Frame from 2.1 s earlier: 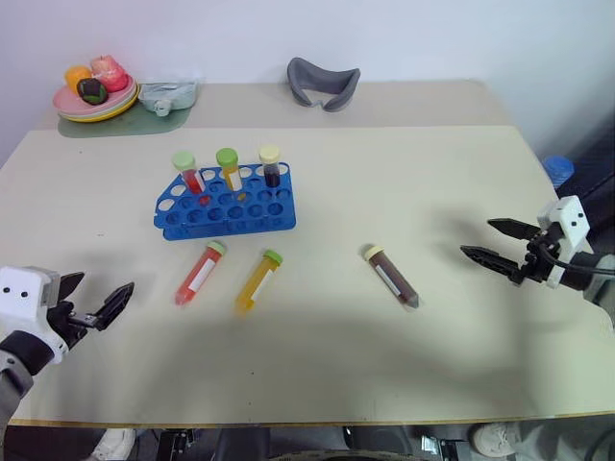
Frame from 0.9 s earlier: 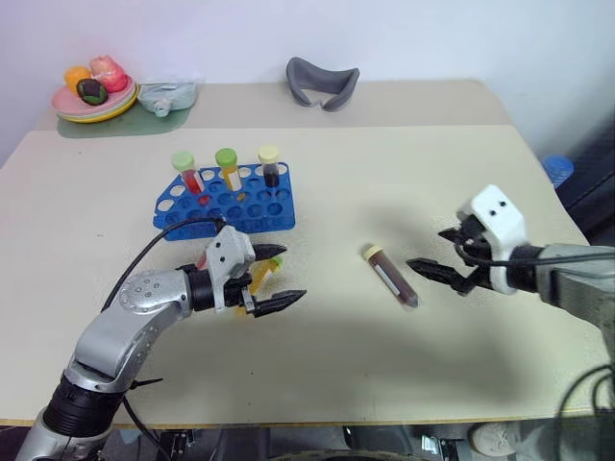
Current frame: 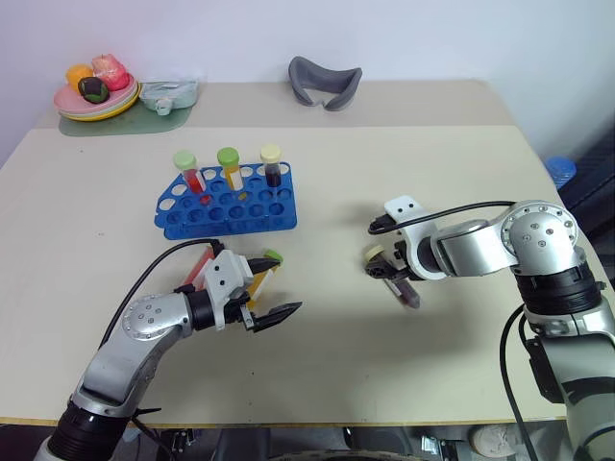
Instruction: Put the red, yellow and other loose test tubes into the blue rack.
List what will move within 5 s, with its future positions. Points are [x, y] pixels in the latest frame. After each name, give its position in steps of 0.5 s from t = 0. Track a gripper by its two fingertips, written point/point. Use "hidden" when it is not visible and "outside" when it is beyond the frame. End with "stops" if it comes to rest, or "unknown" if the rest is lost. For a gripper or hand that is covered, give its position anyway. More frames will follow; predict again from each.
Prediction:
brown test tube with cream cap: [392, 277] [391, 277] [363, 255] [318, 218] [273, 180] [266, 177] [270, 194] stops
yellow test tube with green cap: [258, 280] [258, 280] [257, 281] [255, 282] [253, 282] [253, 282] [253, 282] [253, 282] [253, 282] [250, 280] [243, 279]
left gripper: [282, 262]/[303, 303] [278, 262]/[300, 303] [258, 249]/[285, 286] [228, 229]/[263, 259] [197, 209]/[241, 231] [199, 221]/[241, 241] [205, 230]/[244, 248] [231, 246]/[270, 257] [237, 266]/[276, 282] [238, 270]/[268, 283] [237, 271]/[254, 279]
right gripper: [366, 269]/[397, 250] [374, 272]/[393, 260] [348, 250]/[366, 240] [303, 213]/[323, 204] [257, 176]/[281, 168] [247, 167]/[274, 157] [252, 172]/[290, 142] [316, 220]/[340, 174] [331, 281]/[340, 227] [328, 285]/[338, 230] [325, 286]/[336, 231]

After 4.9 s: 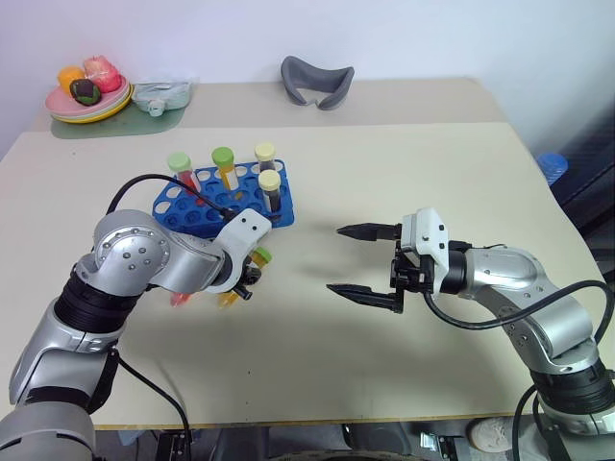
brown test tube with cream cap: [272, 193] [270, 194] [287, 194] [284, 194] [284, 194] [284, 194] [284, 194] [284, 194] [279, 194] [273, 194] [272, 194]
yellow test tube with green cap: [244, 279] [236, 279] [202, 191] [219, 172] [238, 180] [242, 186] [243, 195] [243, 200] [238, 200] [231, 202] [230, 202]
red test tube with pale green cap: [195, 275] [193, 275] [208, 270] [206, 271] hidden hidden hidden [205, 271] [201, 272] [195, 274] [187, 274]
left gripper: [238, 271]/[256, 279] [231, 270]/[247, 279] [187, 174]/[214, 181] [203, 158]/[230, 159] [224, 168]/[249, 169] [218, 168]/[250, 173] [201, 165]/[245, 179] [178, 165]/[228, 188] [177, 215]/[216, 239] [177, 260]/[208, 274] [181, 265]/[200, 273]
right gripper: [326, 285]/[336, 230] [323, 287]/[333, 231] [318, 284]/[330, 230] [308, 273]/[326, 223] [315, 273]/[334, 227] [316, 275]/[336, 229] [317, 277]/[336, 232] [313, 282]/[331, 235] [306, 290]/[318, 239] [302, 289]/[316, 239] [301, 291]/[314, 240]

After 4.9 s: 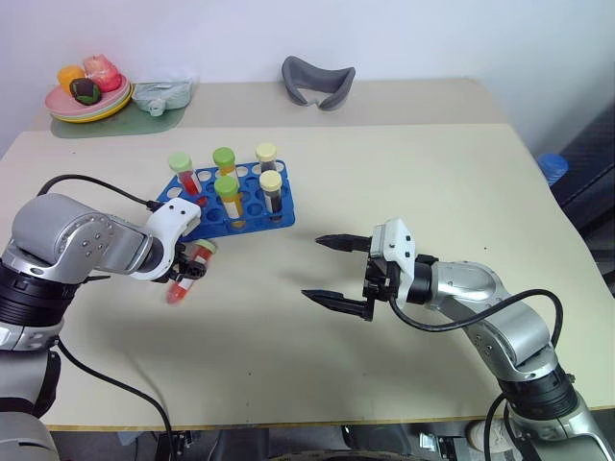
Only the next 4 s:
brown test tube with cream cap: [273, 194] [271, 194] [284, 194] stops
yellow test tube with green cap: [231, 202] [230, 202] [243, 199] stops
red test tube with pale green cap: [190, 273] [175, 280] [138, 167] [181, 178] [201, 183] [191, 188] [191, 192] [195, 196] [199, 200]
left gripper: [184, 264]/[203, 272] [169, 269]/[187, 278] [122, 158]/[153, 158] [166, 169]/[193, 167] [186, 178]/[210, 174] [177, 180]/[200, 180] [177, 184]/[201, 183] [181, 189]/[205, 186] [185, 194]/[209, 189]
right gripper: [301, 291]/[314, 240] [300, 293]/[314, 241] [295, 288]/[308, 236] [293, 283]/[309, 233] stops

